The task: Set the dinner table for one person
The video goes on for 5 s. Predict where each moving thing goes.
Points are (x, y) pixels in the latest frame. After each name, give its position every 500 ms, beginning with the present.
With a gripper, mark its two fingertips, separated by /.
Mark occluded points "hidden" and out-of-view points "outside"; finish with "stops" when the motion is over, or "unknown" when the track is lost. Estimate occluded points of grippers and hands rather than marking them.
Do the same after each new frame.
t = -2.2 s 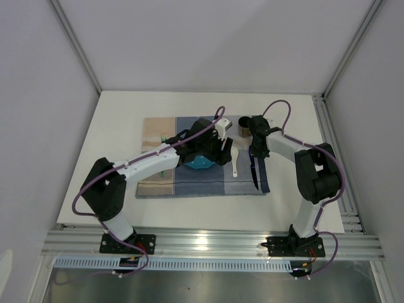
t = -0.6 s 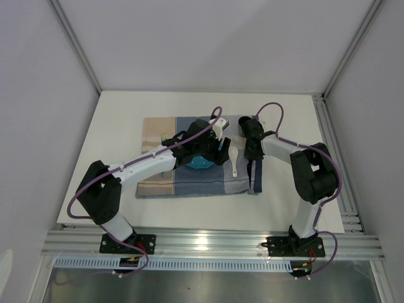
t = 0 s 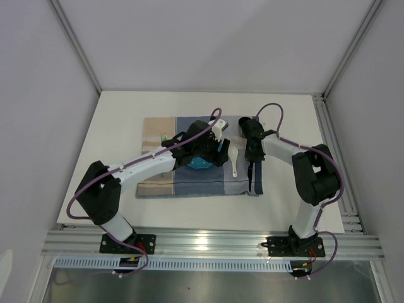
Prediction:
dark blue knife: (251, 169) (249, 165) (246, 162) (243, 160) (239, 159) (237, 158) (231, 162) (226, 163) (222, 163) stops
robot's right gripper: (251, 160)/(253, 160) (249, 154)/(251, 155) (246, 150)/(249, 150) (243, 149)/(246, 149) (239, 146)/(241, 146) (237, 144)/(239, 145) (230, 152)/(233, 152) (226, 151)/(229, 151) (226, 152)/(226, 152) (237, 156)/(237, 156) (247, 165)/(249, 165)

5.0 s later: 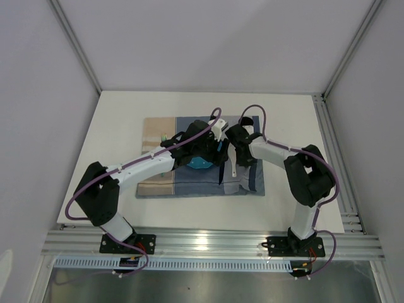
robot's right gripper: (246, 164)/(248, 164) (254, 160)/(260, 161) (255, 181)/(262, 182) (250, 181)/(256, 182) (249, 182)/(255, 184) (249, 184)/(255, 185) (249, 183)/(251, 184) (254, 179)/(255, 179) (260, 182)/(260, 182) (263, 186)/(263, 186) (258, 179)/(274, 183)

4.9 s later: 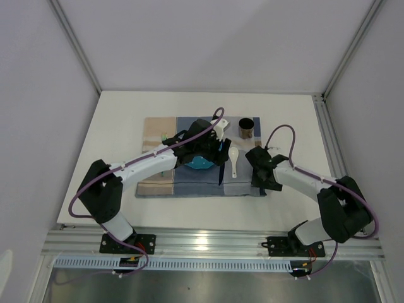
robot's left gripper: (215, 150)/(228, 158) (215, 148)/(227, 156) (203, 138)/(217, 145) (200, 138)/(214, 144) stops
robot's right gripper: (259, 185)/(275, 188) (253, 161)/(266, 164) (234, 159)/(244, 160) (226, 160)/(233, 160) (221, 159)/(227, 158) (219, 160)/(225, 159) (221, 158)/(222, 158) (222, 158)/(223, 158) (223, 156)/(223, 156) (220, 157)/(226, 156) (220, 161)/(224, 161)

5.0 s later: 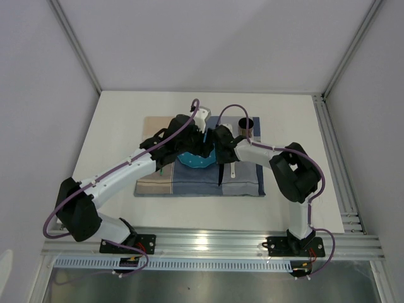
robot's left gripper: (199, 140)/(213, 147) (199, 140)/(213, 147) (199, 140)/(213, 147) (199, 141)/(213, 147) (199, 141)/(213, 148) (199, 142)/(213, 148) (198, 141)/(213, 148) (190, 134)/(207, 140) (183, 134)/(205, 140) (186, 145)/(206, 151) (185, 147)/(205, 153)
robot's right gripper: (220, 161)/(224, 161) (221, 160)/(224, 160) (224, 159)/(226, 159) (224, 157)/(227, 157) (224, 158)/(226, 158) (223, 159)/(227, 158) (222, 153)/(229, 152) (228, 148)/(236, 147) (230, 145)/(234, 144) (224, 143)/(228, 143) (222, 143)/(227, 143)

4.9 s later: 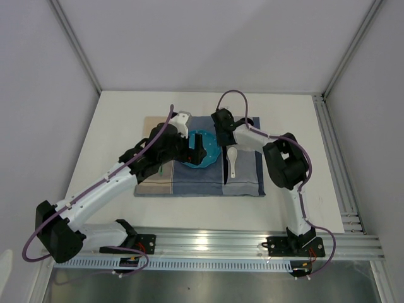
robot's left gripper: (185, 147)/(206, 153) (185, 146)/(205, 153) (186, 147)/(206, 153) (191, 148)/(210, 155) (206, 157)/(222, 163) (213, 159)/(227, 165) (220, 164)/(229, 167) (214, 173)/(223, 172) (225, 166)/(229, 165) stops
robot's right gripper: (222, 143)/(227, 143) (223, 143)/(225, 142) (224, 142)/(225, 142) (224, 134)/(226, 134) (224, 132)/(226, 132) (225, 131)/(227, 130) (225, 131)/(227, 131) (222, 132)/(224, 132) stops

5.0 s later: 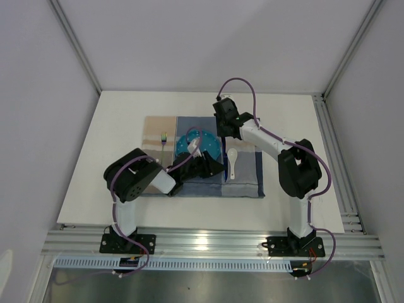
white ceramic spoon: (232, 162) (232, 162) (232, 163) (231, 163) (228, 161) (227, 163) (227, 167) (226, 168) (225, 166) (227, 169) (229, 173)
robot's left gripper: (221, 167)/(226, 166) (225, 166)/(229, 165) (229, 166)/(229, 166) (228, 165)/(228, 165) (225, 156)/(225, 156) (226, 162)/(226, 162) (227, 164)/(227, 164) stops
robot's right gripper: (222, 133)/(224, 133) (221, 133)/(223, 133) (221, 133)/(222, 133) (222, 133)/(222, 133) (220, 132)/(226, 131) (226, 133)/(235, 132) (233, 146)/(245, 145) (228, 147)/(239, 147) (228, 151)/(240, 151) (228, 153)/(236, 153) (225, 150)/(226, 151)

